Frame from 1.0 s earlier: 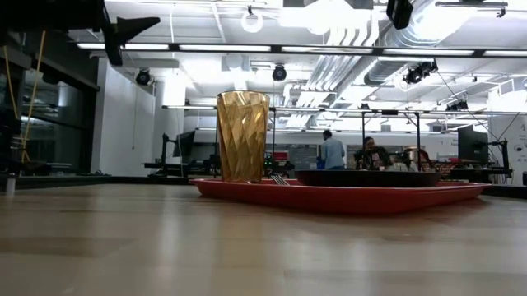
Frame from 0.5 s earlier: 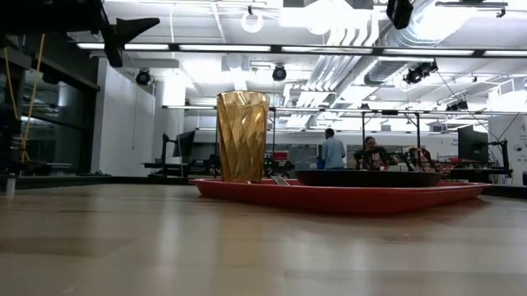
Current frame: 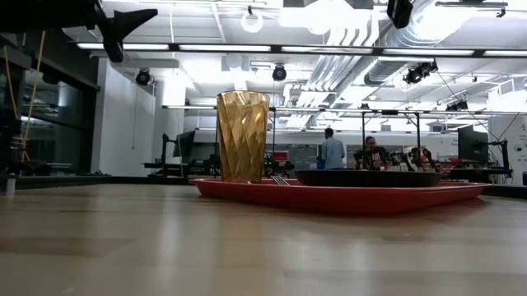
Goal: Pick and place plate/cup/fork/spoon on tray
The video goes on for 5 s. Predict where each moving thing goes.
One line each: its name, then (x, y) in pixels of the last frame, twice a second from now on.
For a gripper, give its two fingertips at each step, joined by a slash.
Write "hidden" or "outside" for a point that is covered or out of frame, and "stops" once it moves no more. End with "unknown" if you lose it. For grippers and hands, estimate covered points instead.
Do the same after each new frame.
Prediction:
robot's left gripper: (159, 1)/outside (150, 10)/outside (138, 17)/outside (140, 54)/(137, 45) (140, 59)/(139, 58) (140, 59)/(139, 58) (140, 59)/(140, 58) (141, 61)/(140, 60) (141, 61)/(140, 60) (141, 61)/(140, 60) (140, 46)/(140, 45)
robot's right gripper: outside outside outside outside outside outside (422, 16)/(422, 16) (414, 50)/(414, 50) (418, 73)/(418, 73) stops

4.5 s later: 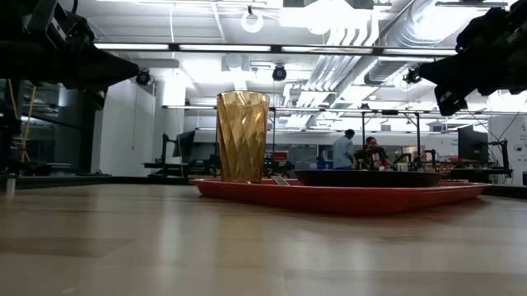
robot's left gripper: (141, 61)/(140, 60) (140, 46)/(140, 45) (141, 42)/(141, 42) (142, 58)/(141, 57) (141, 69)/(141, 68) stops

